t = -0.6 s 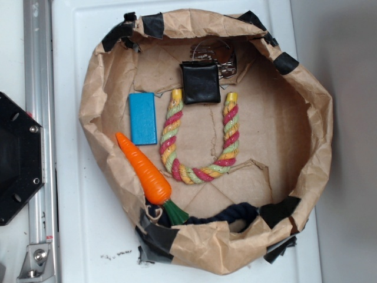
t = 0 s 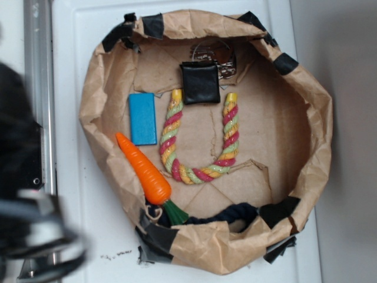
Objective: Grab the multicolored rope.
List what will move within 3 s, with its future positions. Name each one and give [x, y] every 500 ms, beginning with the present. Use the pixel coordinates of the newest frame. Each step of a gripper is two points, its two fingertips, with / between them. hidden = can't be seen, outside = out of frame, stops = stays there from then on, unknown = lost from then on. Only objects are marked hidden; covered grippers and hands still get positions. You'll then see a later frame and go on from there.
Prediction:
multicolored twisted rope: [199, 143] [199, 143] [199, 143] [199, 143] [201, 142] [202, 140] [206, 136]
black robot gripper: outside [186, 143]/[232, 157] [204, 126]/[246, 141] [217, 126]/[250, 140] [227, 128]/[246, 139] [225, 128]/[241, 141] [219, 129]/[234, 145]

